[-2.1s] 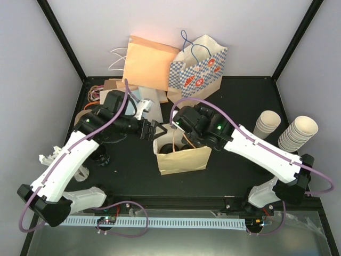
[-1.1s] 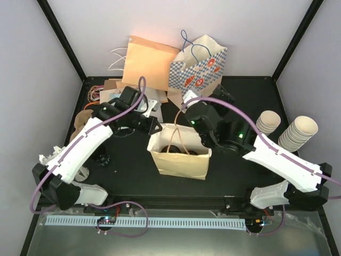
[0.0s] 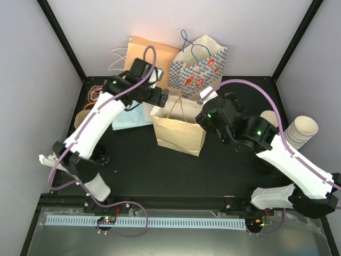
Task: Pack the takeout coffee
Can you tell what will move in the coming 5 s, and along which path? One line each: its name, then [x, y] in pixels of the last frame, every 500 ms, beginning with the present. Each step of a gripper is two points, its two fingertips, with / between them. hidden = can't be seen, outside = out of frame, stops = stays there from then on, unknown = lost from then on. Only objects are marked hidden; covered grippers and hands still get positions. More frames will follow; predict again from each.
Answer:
robot's left gripper: [147, 92]/[167, 98] [100, 102]/[126, 101] [93, 114]/[116, 109] [65, 125]/[85, 115] [53, 137]/[70, 125] [31, 157]/[45, 139] [42, 163]/[52, 150] [43, 162]/[50, 151] [40, 161]/[44, 155] [40, 159]/[41, 159] [35, 155]/[35, 155]
robot's right gripper: [203, 111]/[226, 95] [194, 111]/[218, 97] [162, 123]/[180, 106] [156, 127]/[172, 109] [144, 133]/[158, 115] [143, 136]/[156, 116] [143, 138]/[155, 118] [145, 139]/[156, 119] [144, 140]/[156, 119] stops

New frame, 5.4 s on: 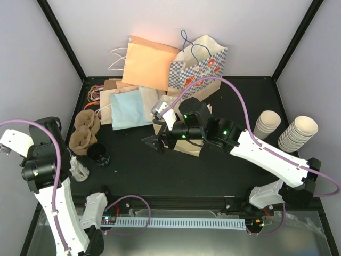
white wrapped straw: hidden [48, 138] [79, 124] [115, 109] [134, 97] [142, 96] [149, 97] [155, 97] [164, 103] [169, 107] hidden
white wrapped straw: hidden [47, 147] [77, 132] [112, 114] [129, 103] [137, 101] [143, 102] [150, 102] [157, 106] [161, 109] hidden
robot's left gripper: [25, 150]/[25, 150] [24, 146]/[24, 146] [47, 130]/[48, 130] [91, 102]/[91, 102] [99, 87]/[99, 87] [113, 81]/[113, 81] [121, 85]/[121, 85] [134, 85]/[135, 85] [154, 83]/[154, 83] [156, 90]/[156, 90] [149, 86]/[167, 92]
robot's right gripper: [143, 142]/[154, 122] [142, 143]/[153, 123] [143, 139]/[156, 120] [177, 106]/[200, 94] [203, 100]/[229, 93] [207, 102]/[234, 96] [207, 102]/[234, 96] [207, 103]/[233, 97] [208, 104]/[234, 97] [206, 104]/[232, 98] [205, 106]/[231, 99]

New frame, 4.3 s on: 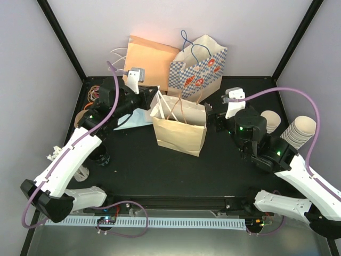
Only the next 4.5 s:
robot's left gripper: [156, 88]/[157, 88] [151, 88]/[167, 93] [133, 89]/[153, 93] [121, 117]/[140, 116] [122, 117]/[141, 119] [103, 114]/[123, 113] [102, 114]/[122, 113] [105, 118]/[124, 118] stops
robot's right gripper: [206, 104]/[232, 98] [205, 105]/[232, 98] [215, 101]/[241, 97] [224, 121]/[246, 122] [224, 131]/[239, 129] [232, 120]/[248, 119] [229, 117]/[248, 115] [231, 114]/[251, 112] [234, 117]/[254, 117] [235, 116]/[255, 116]

